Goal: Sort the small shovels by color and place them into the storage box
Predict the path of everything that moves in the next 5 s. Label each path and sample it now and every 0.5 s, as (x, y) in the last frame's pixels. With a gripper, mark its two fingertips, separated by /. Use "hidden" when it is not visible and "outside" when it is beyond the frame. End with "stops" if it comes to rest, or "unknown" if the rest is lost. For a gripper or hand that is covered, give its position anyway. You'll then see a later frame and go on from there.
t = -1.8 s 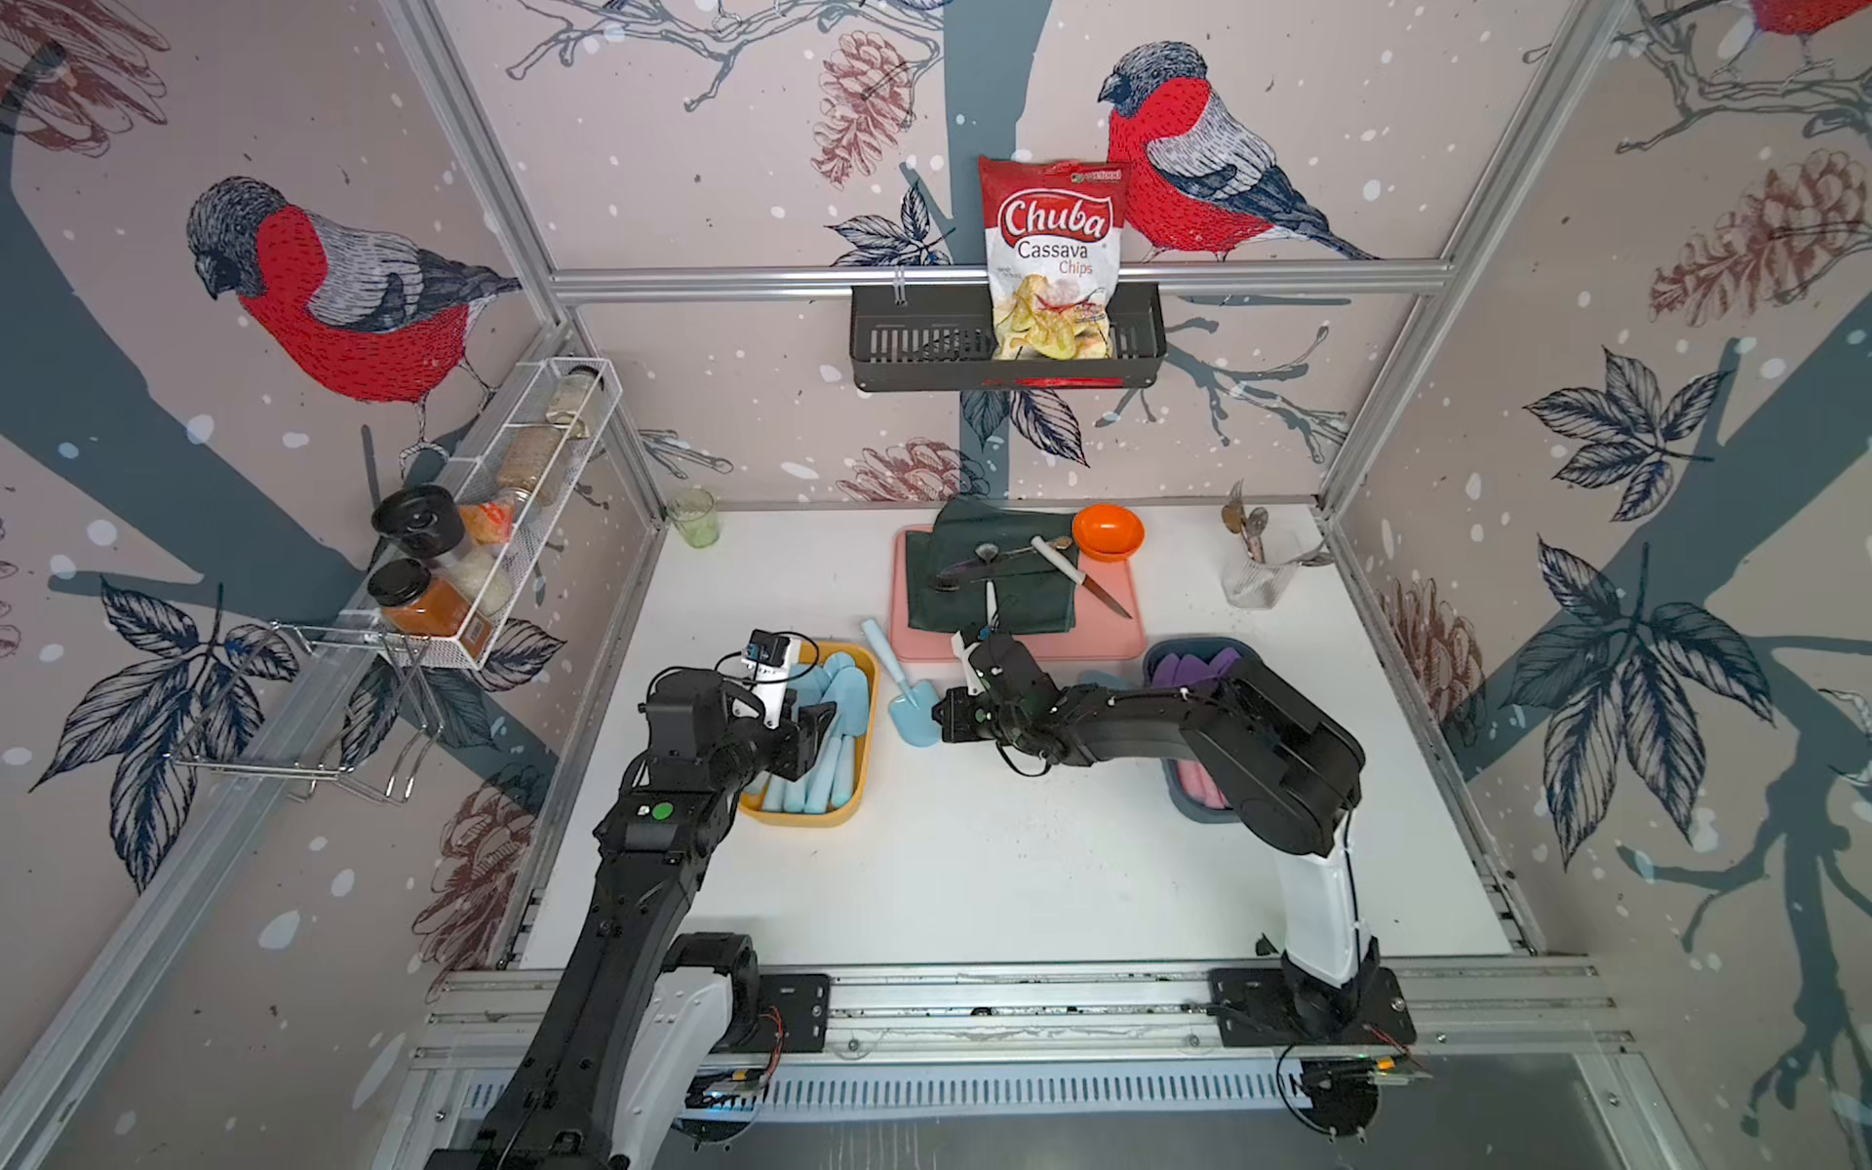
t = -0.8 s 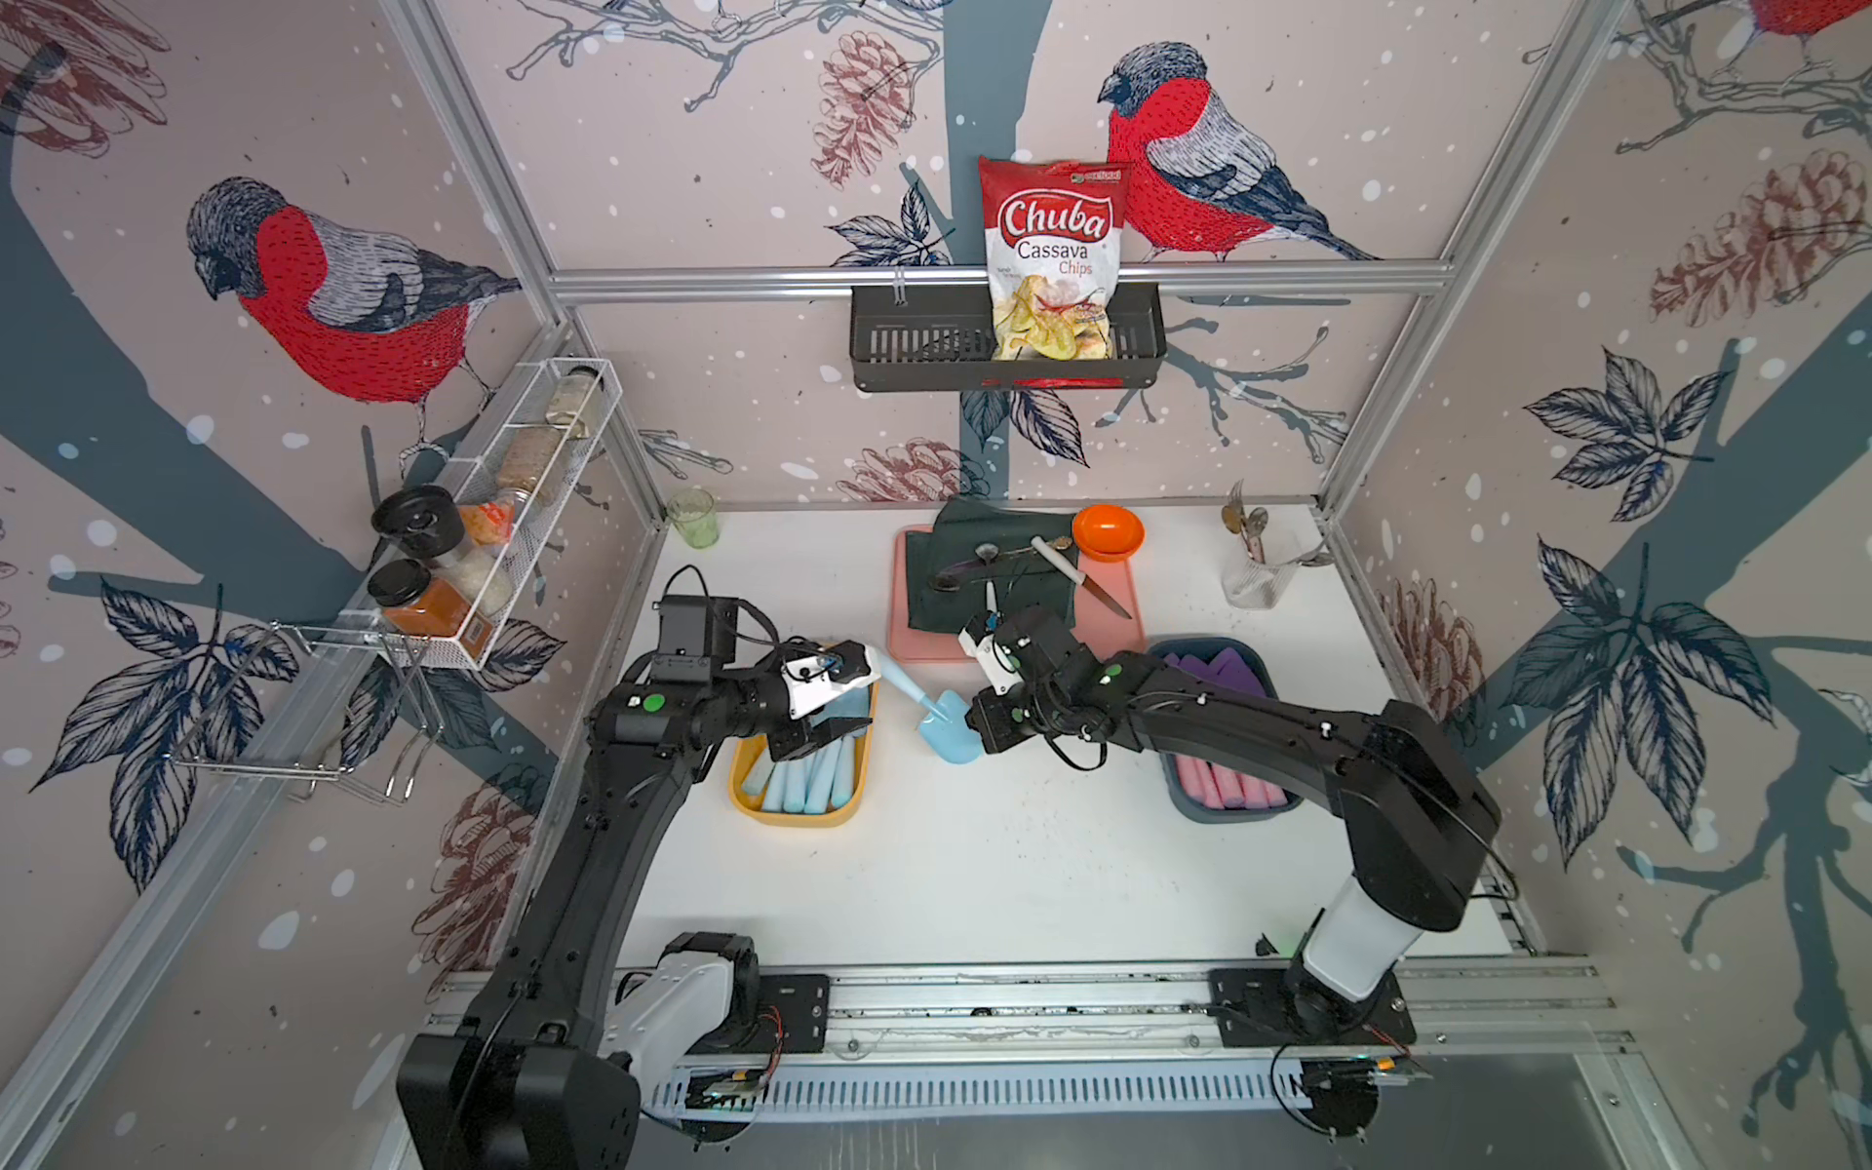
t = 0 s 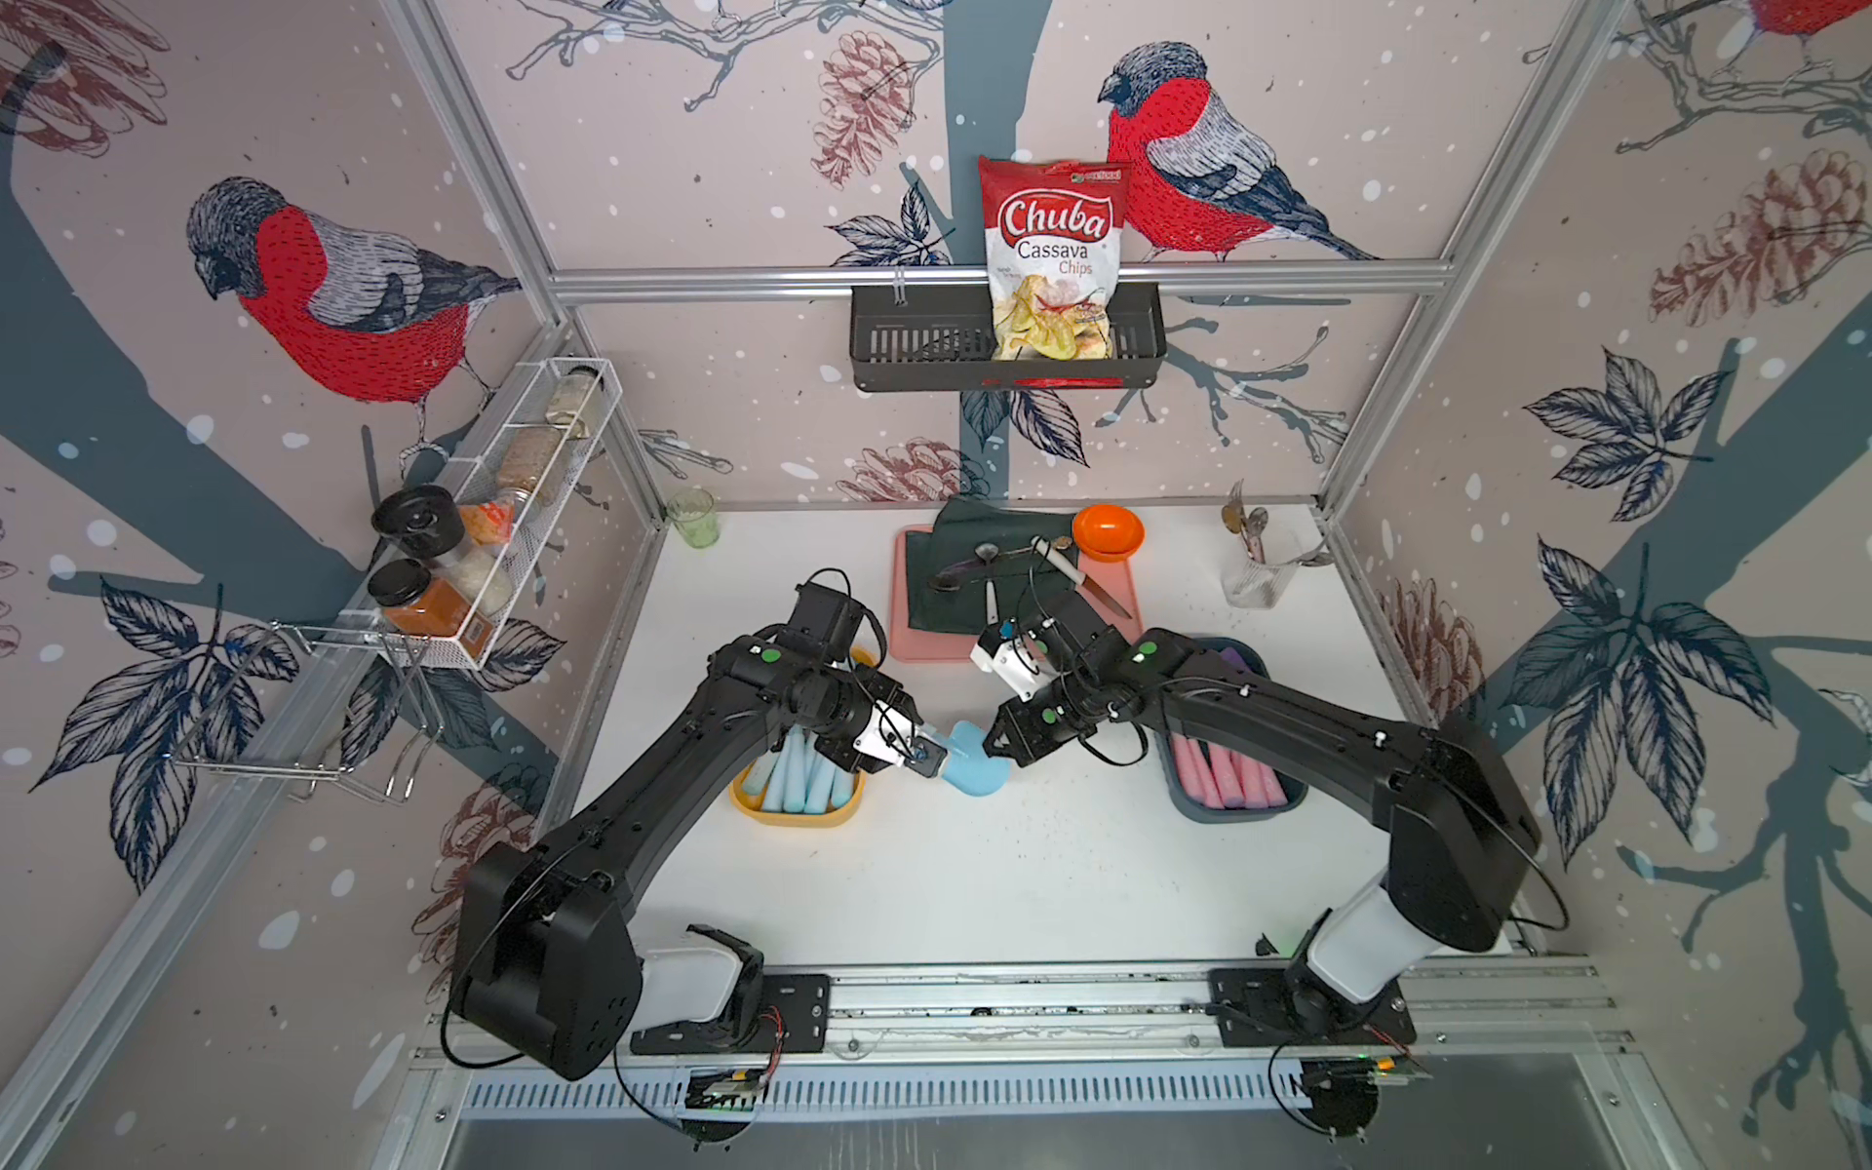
light blue shovel: (954, 752) (956, 755) (959, 755) (901, 704) (851, 674) (839, 714) stops
robot's left gripper: (920, 721)/(902, 755) (930, 723)/(916, 748) (930, 728)/(927, 735) (890, 703)/(889, 716) (816, 687)/(827, 693) (776, 719)/(788, 720) (760, 724)/(784, 728) (759, 723)/(785, 727) (766, 692)/(805, 699) (833, 678)/(868, 698) (841, 696)/(875, 720)
robot's right gripper: (986, 749)/(988, 748) (982, 749)/(985, 748) (984, 748)/(987, 747) (1009, 708)/(1033, 701) (1036, 699)/(1060, 695) (1038, 708)/(1062, 706) (1038, 706)/(1062, 703) (1038, 706)/(1062, 703) (1039, 699)/(1064, 697) (1041, 674)/(1072, 671) (1011, 661)/(1042, 649)

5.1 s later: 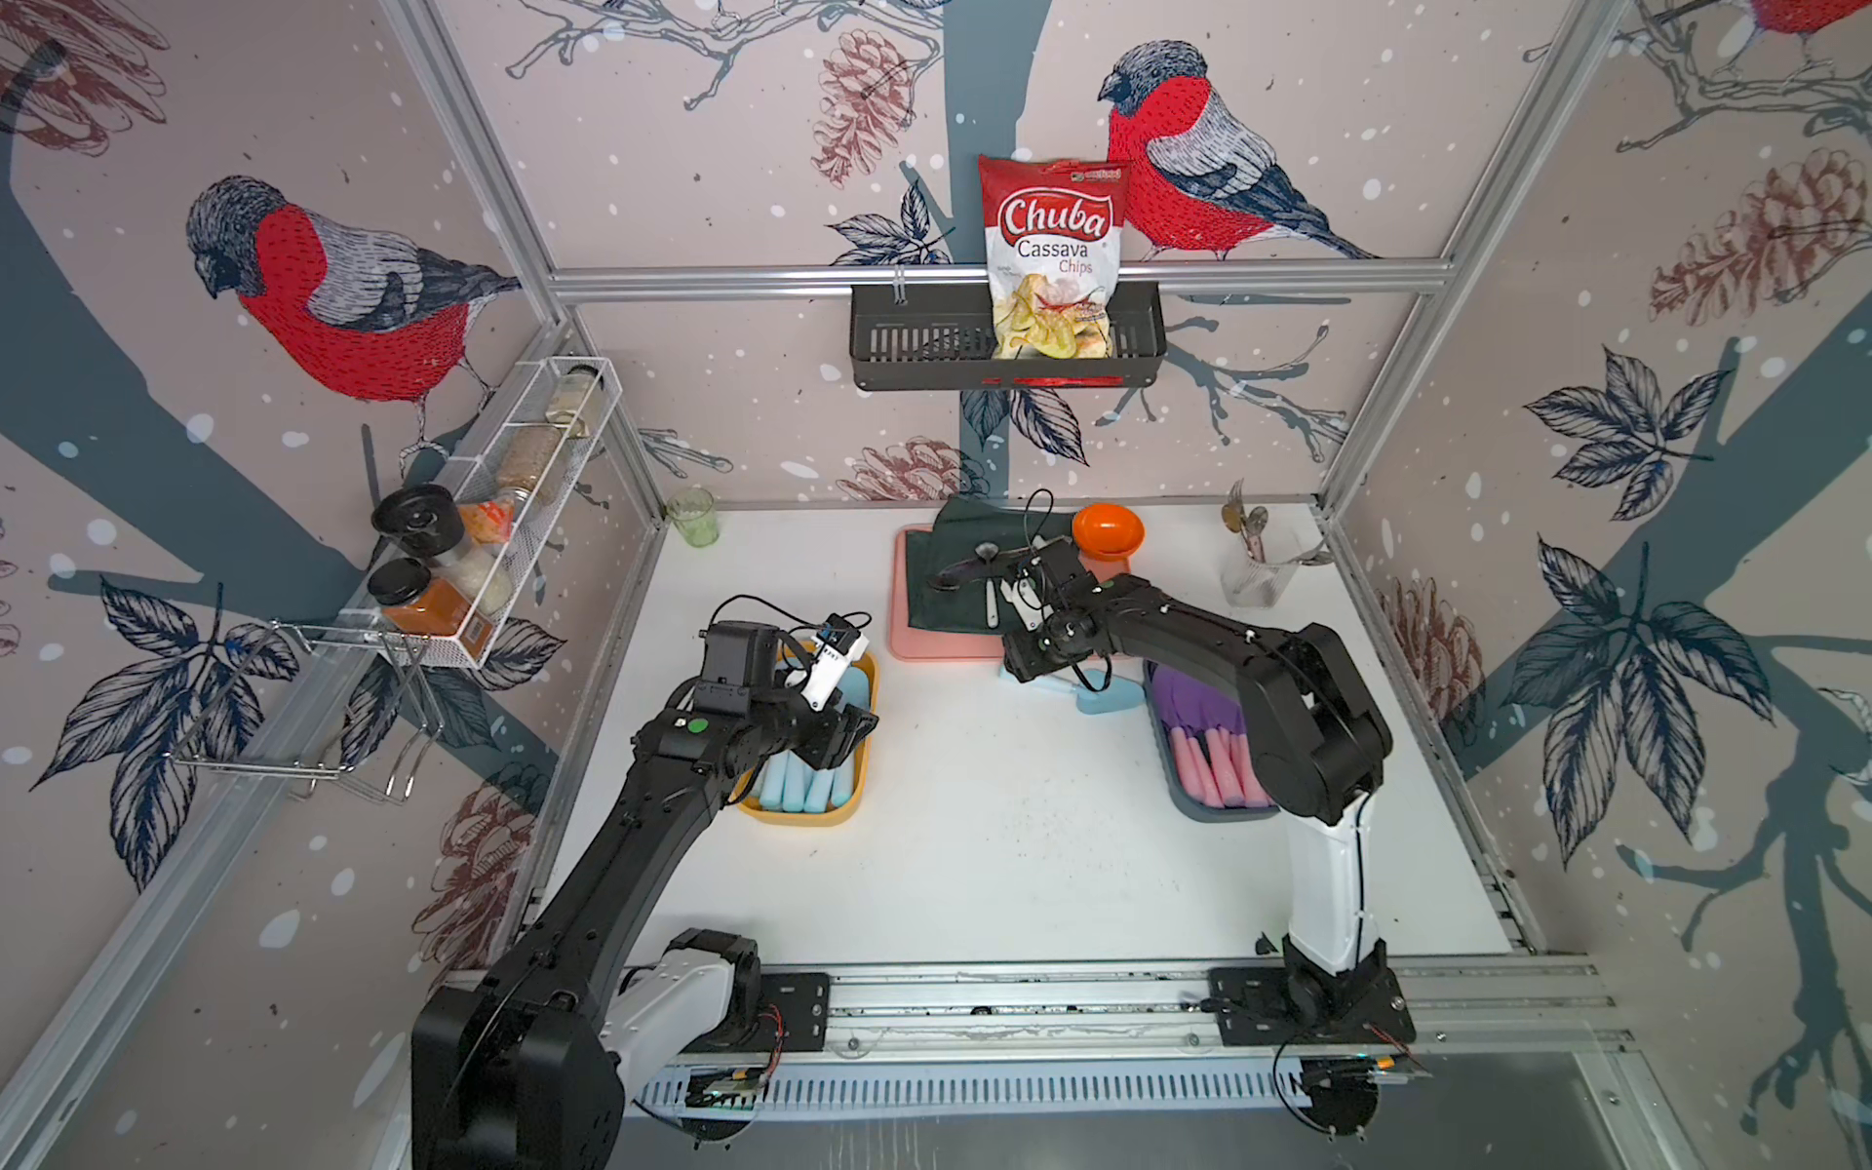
light blue shovel: (1091, 693) (1068, 717) (1076, 702) (1076, 702) (1076, 702) (1073, 702) (1035, 696) (915, 674) (833, 679) (816, 712) (814, 714)
robot's left gripper: (840, 697)/(874, 722) (839, 697)/(873, 723) (862, 672)/(896, 694) (968, 630)/(1001, 650) (1050, 666)/(1079, 683) (1052, 711)/(1079, 726) (1045, 712)/(1056, 718) (926, 674)/(940, 678) (813, 719)/(828, 719) (796, 728)/(818, 726) (797, 733)/(812, 731)
robot's right gripper: (1004, 668)/(1036, 656) (977, 722)/(1006, 707) (992, 669)/(1024, 659) (1115, 689)/(1150, 694) (1155, 724)/(1190, 732) (1160, 735)/(1195, 744) (1163, 735)/(1199, 744) (1148, 728)/(1183, 737) (1108, 719)/(1142, 725) (1097, 723)/(1130, 727) (1094, 727)/(1127, 730)

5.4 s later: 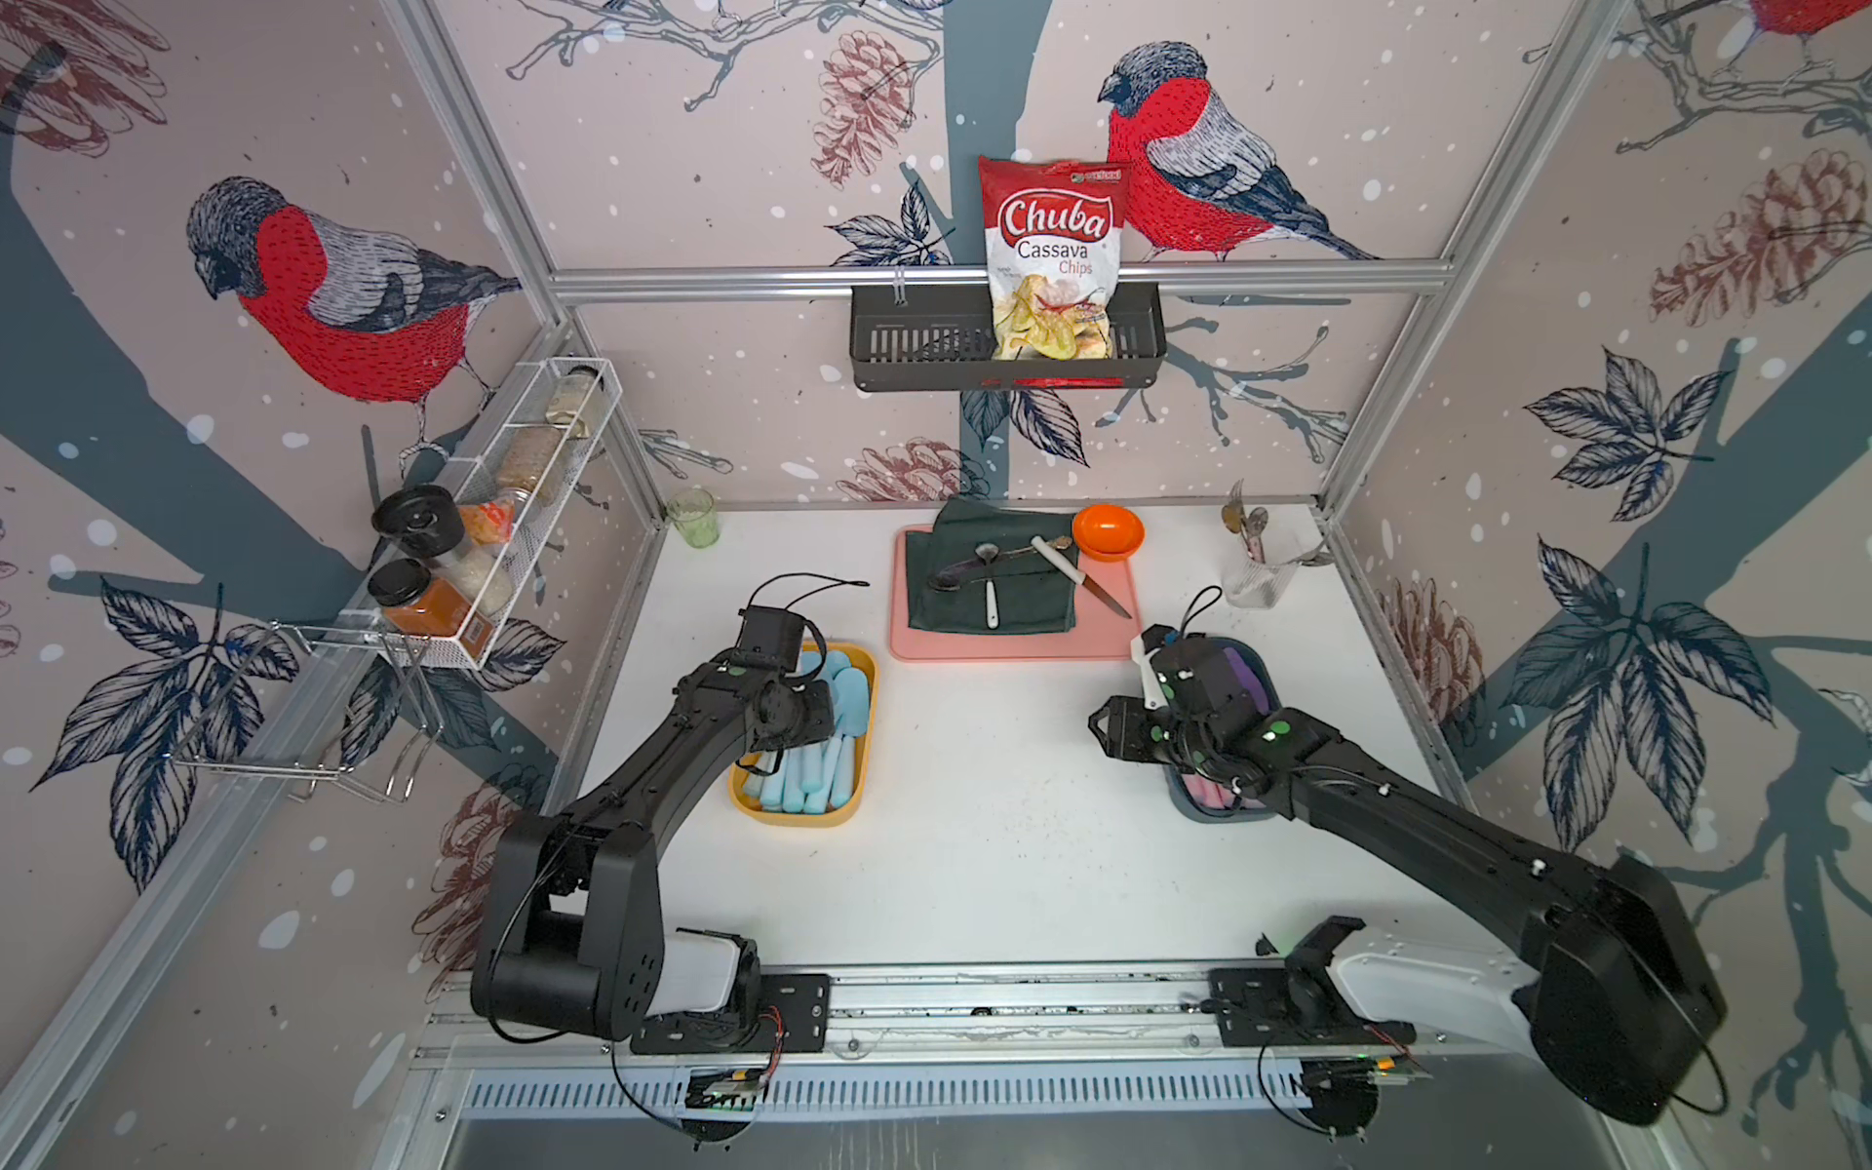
light blue shovel: (839, 720) (839, 720) (839, 720) (849, 717) (876, 710) (895, 705) stops
light blue shovel: (813, 717) (813, 717) (813, 717) (822, 715) (850, 711) (869, 708) stops
yellow storage box: (804, 731) (804, 731) (804, 731) (816, 730) (851, 725) (875, 722) stops
dark blue-grey storage box: (1223, 728) (1223, 728) (1199, 728) (1163, 729) (1116, 730) (1085, 731) stops
robot's left gripper: (799, 727)/(822, 722) (751, 699)/(799, 685) (718, 709)/(771, 685) (756, 730)/(807, 701) (813, 737)/(863, 714) (763, 683)/(826, 671) (729, 677)/(796, 672) (737, 673)/(805, 672) (724, 658)/(794, 652) stops
robot's right gripper: (1090, 722)/(1124, 726) (1136, 676)/(1171, 685) (1131, 697)/(1165, 703) (1042, 715)/(1075, 714) (981, 706)/(1015, 709) (1104, 636)/(1141, 645) (1228, 660)/(1297, 686) (1273, 684)/(1343, 715) (1252, 643)/(1323, 661) stops

